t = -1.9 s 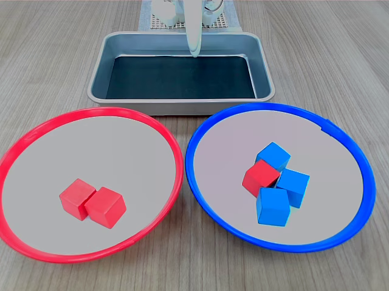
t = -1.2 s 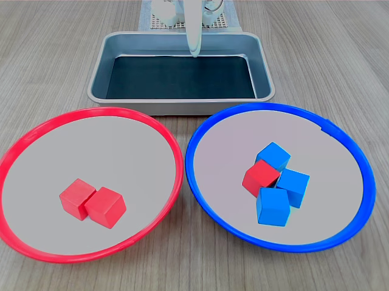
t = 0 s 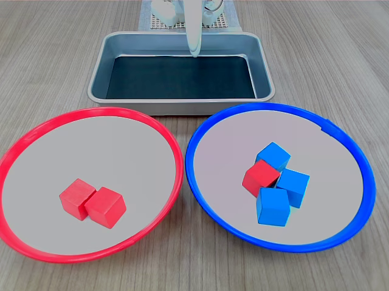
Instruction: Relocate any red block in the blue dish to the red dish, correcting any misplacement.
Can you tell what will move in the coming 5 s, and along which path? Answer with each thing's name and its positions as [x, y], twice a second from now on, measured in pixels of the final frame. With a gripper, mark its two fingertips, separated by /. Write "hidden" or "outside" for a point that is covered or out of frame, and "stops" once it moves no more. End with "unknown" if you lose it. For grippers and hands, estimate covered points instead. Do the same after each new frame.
blue block: [273, 207] [273, 207] [273, 207] [273, 207] [273, 207] [273, 207] [273, 207] [273, 207] [273, 207] [278, 207] [286, 207]
white robot gripper: [195, 56]/[193, 50] [195, 56]/[193, 50] [191, 50]/[192, 45] [191, 19]/[198, 15] [201, 106]/[210, 105] [217, 134]/[233, 147] [226, 154]/[248, 176] [224, 163]/[248, 187] [223, 172]/[249, 198] [227, 174]/[255, 200] [234, 172]/[264, 197]

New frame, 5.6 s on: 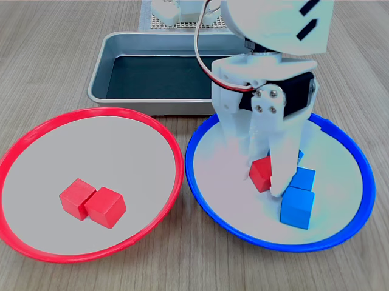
red block: [266, 173] [263, 172] [261, 172] [261, 149] [193, 132] [151, 151] [108, 170] [118, 175] [126, 179] stops
blue block: [297, 207] [296, 207] [295, 207] [288, 202] stops
white robot gripper: [242, 169]/[276, 194] [243, 165]/[274, 190] [245, 161]/[272, 186] [249, 143]/[274, 167] [187, 133]/[202, 150] [145, 150]/[157, 169] [103, 167]/[112, 188] [110, 165]/[130, 195] [113, 158]/[140, 191] [138, 100]/[154, 114] [194, 31]/[196, 27]

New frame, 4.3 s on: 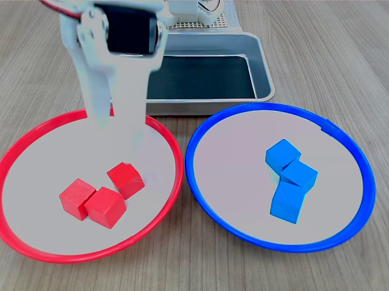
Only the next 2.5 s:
white robot gripper: [105, 139]/[128, 162] [188, 40]/[191, 42] [204, 18]/[204, 5] [203, 45]/[202, 38] [201, 54]/[201, 49] [200, 56]/[199, 50]

